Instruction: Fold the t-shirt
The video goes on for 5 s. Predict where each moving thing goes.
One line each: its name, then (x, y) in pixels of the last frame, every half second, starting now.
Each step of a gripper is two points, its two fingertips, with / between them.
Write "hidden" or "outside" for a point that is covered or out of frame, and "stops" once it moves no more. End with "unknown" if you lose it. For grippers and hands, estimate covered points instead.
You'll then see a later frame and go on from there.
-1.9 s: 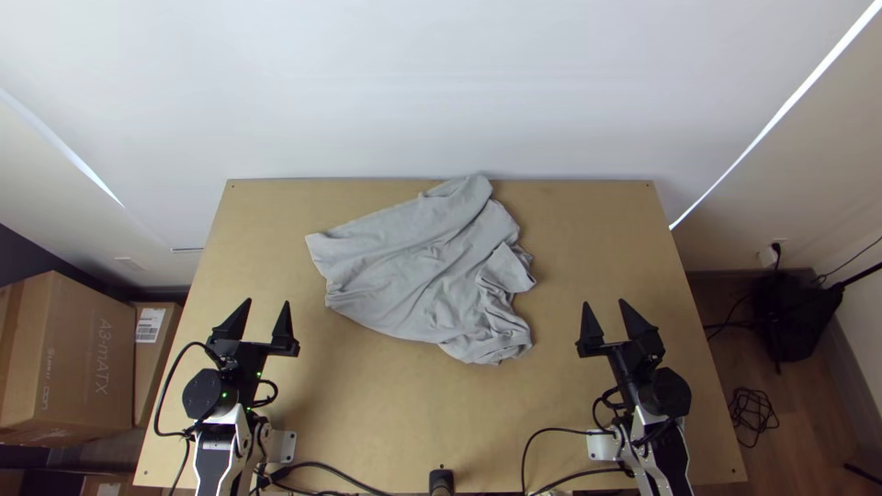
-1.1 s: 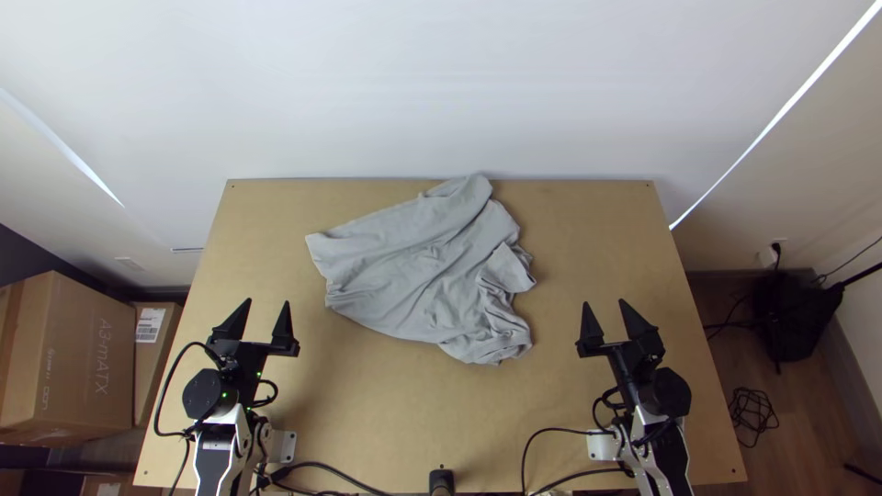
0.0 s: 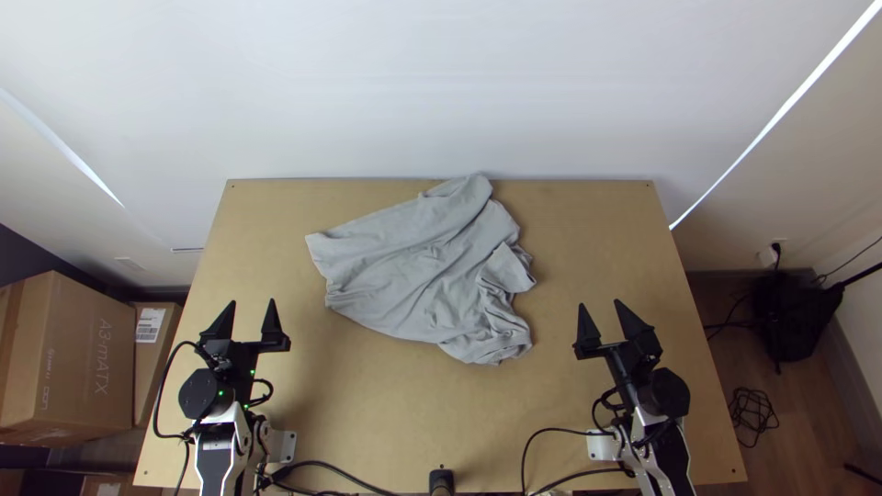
robot's left gripper: (237, 300)/(280, 300) (198, 248)/(249, 248) (227, 146)/(279, 153) (332, 129)/(375, 140) (357, 141)/(396, 146) (344, 137)/(383, 139) (342, 139)/(380, 141) (380, 169)/(414, 174) (416, 201)/(445, 209) (418, 200)/(447, 210) (420, 210)/(448, 221)
robot's right gripper: (579, 303)/(616, 298) (608, 273)/(652, 265) (591, 202)/(636, 196) (532, 231)/(565, 236) (491, 267)/(522, 275) (481, 296)/(513, 302) (473, 298)/(505, 304) (507, 313)/(539, 321) (525, 314)/(556, 327) (525, 309)/(555, 322) (527, 306)/(557, 319)

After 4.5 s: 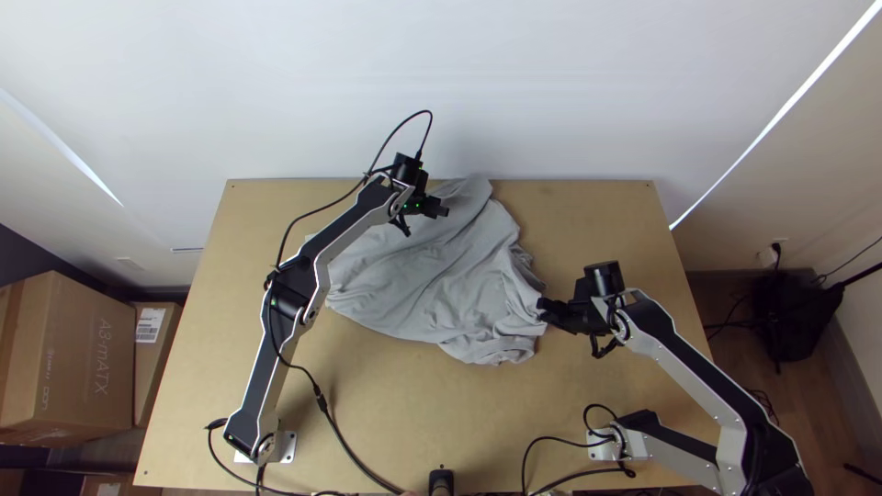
grey t-shirt: (436, 273) (437, 275) (437, 277) (438, 279) (438, 280) (438, 281) (438, 281) (438, 281) (438, 281) (437, 279) (439, 241)
robot's left gripper: (418, 200)/(447, 210) (420, 210)/(448, 221) (388, 200)/(420, 206) (378, 279)/(378, 279) (358, 320)/(388, 341) (347, 270)/(377, 276) (353, 262)/(381, 265) (355, 265)/(383, 267) (364, 269)/(392, 273) (358, 263)/(386, 266) (294, 198)/(330, 200)
robot's right gripper: (525, 309)/(555, 322) (527, 306)/(557, 319) (553, 293)/(581, 313) (574, 269)/(600, 293) (579, 270)/(606, 294) (581, 269)/(607, 294) (580, 271)/(606, 296) (577, 277)/(602, 302) (577, 279)/(602, 304) (578, 273)/(604, 298) (614, 198)/(650, 211)

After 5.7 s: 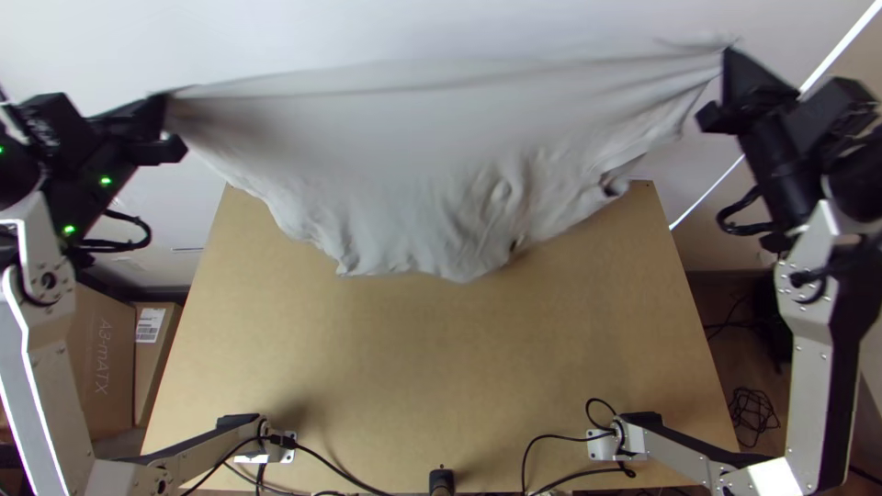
grey t-shirt: (445, 154) (460, 237) (457, 317) (433, 377) (434, 367) (433, 346) (437, 311) (438, 295) stops
robot's left gripper: (131, 96)/(191, 93) outside/(23, 98) (32, 204)/(96, 202) (223, 282)/(266, 283) (261, 254)/(298, 251) (284, 229)/(316, 225) (302, 201)/(332, 198) (304, 183)/(335, 181) (284, 174)/(316, 170) (295, 202)/(321, 189) (256, 191)/(284, 177)
robot's right gripper: (707, 32)/(764, 44) outside (848, 184)/outside (584, 266)/(619, 260) (558, 239)/(589, 241) (541, 217)/(570, 224) (531, 190)/(559, 198) (549, 169)/(577, 179) (590, 167)/(620, 186) (613, 232)/(643, 253) (578, 326)/(611, 343)

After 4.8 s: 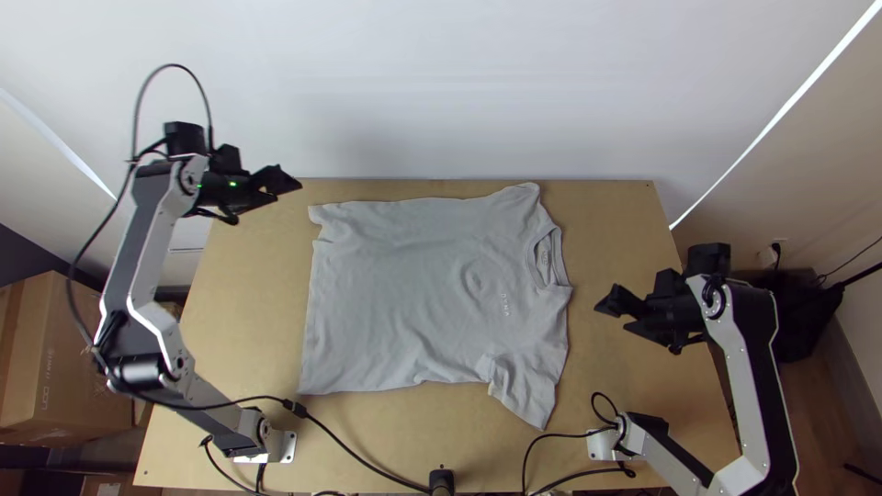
grey t-shirt: (438, 296) (438, 296) (438, 296) (438, 296) (438, 296) (438, 296) (440, 295) (447, 281) (440, 236) (437, 163) (449, 164)
robot's left gripper: (277, 199)/(304, 185) (243, 202)/(274, 190) (243, 229)/(276, 219) (245, 305)/(282, 317) (272, 379)/(294, 409) (292, 377)/(314, 404) (299, 374)/(319, 402) (295, 317)/(323, 338) (262, 224)/(300, 235) (205, 110)/(255, 112) (80, 41)/(146, 33)
robot's right gripper: (591, 306)/(624, 326) (559, 340)/(591, 352) (550, 339)/(580, 351) (541, 342)/(571, 352) (542, 339)/(572, 349) (544, 338)/(574, 349) (547, 339)/(577, 350) (565, 311)/(593, 327) (590, 228)/(621, 239) (631, 96)/(670, 108) outside/(817, 3)

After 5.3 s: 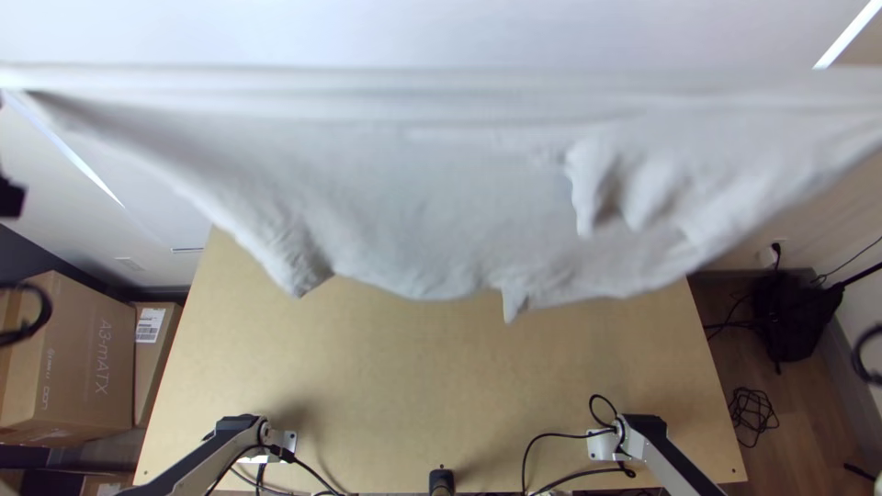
grey t-shirt: (458, 176) (464, 330) (447, 380) (451, 365) (455, 333) (457, 306) (458, 300) (458, 303) (458, 308) stops
robot's left gripper: outside/(28, 50) (20, 170)/(72, 164) (265, 281)/(299, 277) (292, 265)/(322, 258) (303, 229)/(331, 222) (310, 211)/(337, 204) (310, 215)/(338, 206) (305, 224)/(333, 214) (305, 242)/(333, 233) (308, 263)/(336, 255) (306, 272)/(335, 265)
robot's right gripper: outside (850, 128)/(870, 130) (575, 258)/(604, 267) (557, 239)/(585, 250) (550, 204)/(576, 215) (544, 184)/(570, 196) (545, 180)/(571, 194) (551, 184)/(580, 198) (554, 203)/(584, 217) (553, 231)/(583, 243) (560, 244)/(590, 256)

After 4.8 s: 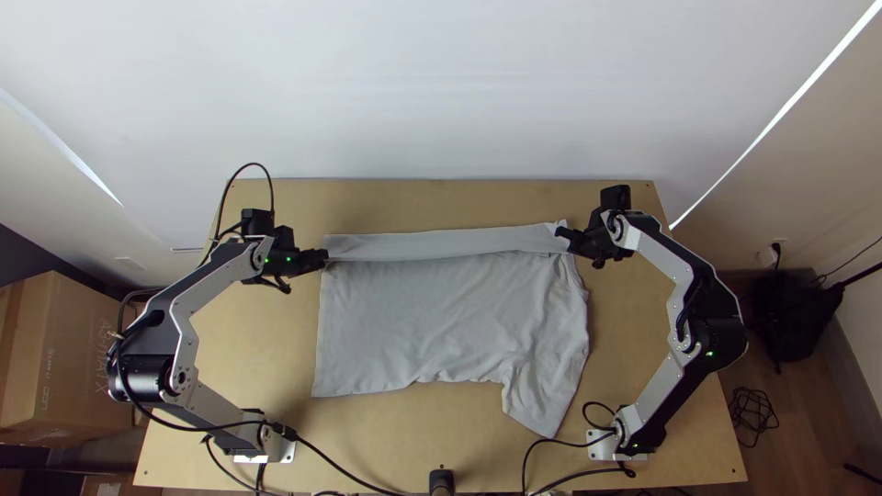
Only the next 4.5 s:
robot's left gripper: (309, 270)/(337, 262) (294, 262)/(323, 255) (267, 266)/(300, 260) (266, 269)/(299, 264) (264, 271)/(297, 266) (270, 288)/(305, 289) (282, 357)/(310, 381) (296, 383)/(322, 410) (303, 385)/(328, 412) (304, 376)/(330, 401)
robot's right gripper: (555, 242)/(585, 253) (578, 244)/(609, 260) (589, 305)/(624, 321) (563, 381)/(601, 394) (548, 406)/(588, 409) (540, 414)/(580, 412) (540, 411)/(579, 408) (540, 408)/(578, 405) (540, 406)/(578, 404) (545, 394)/(583, 394)

